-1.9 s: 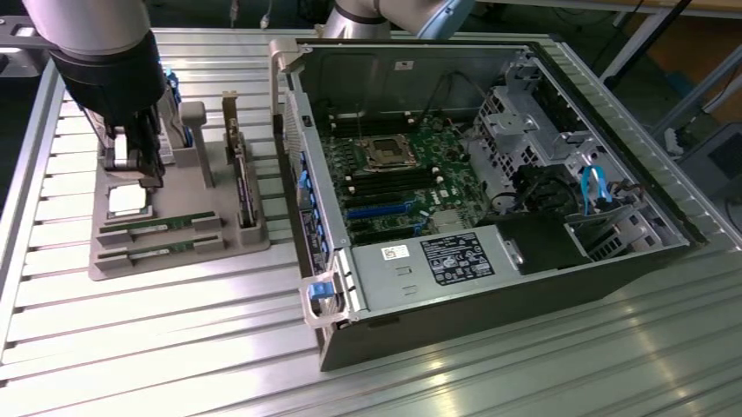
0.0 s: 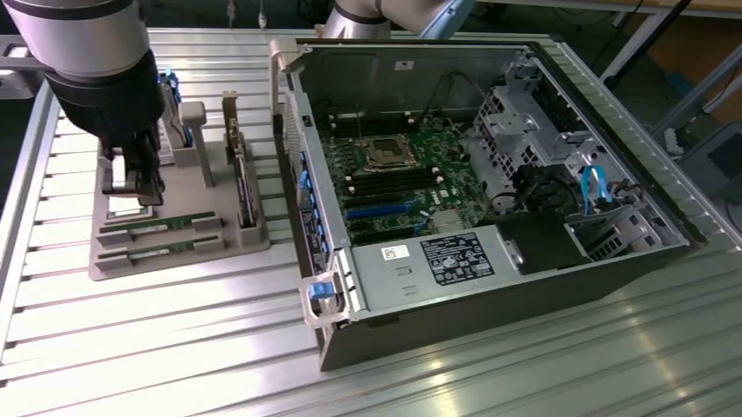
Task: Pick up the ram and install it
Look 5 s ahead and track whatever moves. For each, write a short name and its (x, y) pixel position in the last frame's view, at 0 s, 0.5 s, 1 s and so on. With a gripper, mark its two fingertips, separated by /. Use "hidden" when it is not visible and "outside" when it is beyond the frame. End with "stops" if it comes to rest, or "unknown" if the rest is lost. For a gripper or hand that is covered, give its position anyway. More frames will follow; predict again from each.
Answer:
gripper: (127, 202)/(125, 213) (126, 207)/(124, 218) (126, 212)/(124, 222) (126, 212)/(124, 223) (126, 213)/(124, 224) (128, 216)/(126, 226) (129, 218)/(127, 228) (132, 222)/(130, 233) (135, 227)/(133, 237) stops

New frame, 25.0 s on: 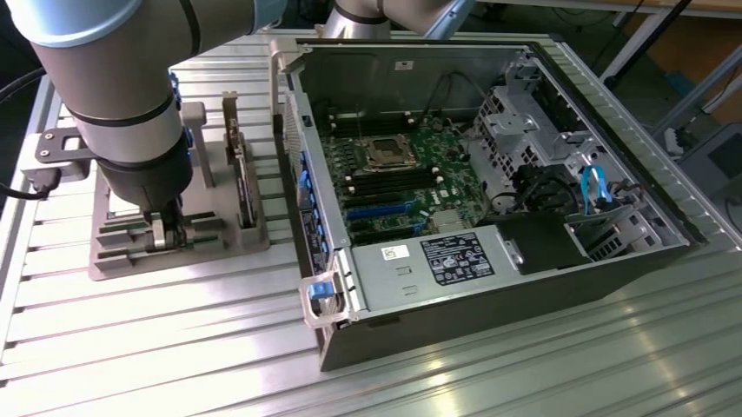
green RAM stick: (160, 248) (158, 245) (156, 243) (154, 240) (151, 233) (145, 224) (141, 219) (139, 214) (135, 206) (130, 198) (125, 190)
gripper: (152, 253)/(152, 255) (150, 250)/(150, 252) (148, 247)/(148, 248) (146, 244)/(146, 245) (144, 239)/(143, 240) (138, 231)/(138, 232) (134, 223)/(134, 225) (130, 217)/(130, 218) (127, 212)/(127, 213) (121, 202)/(121, 203) (117, 195)/(117, 197)

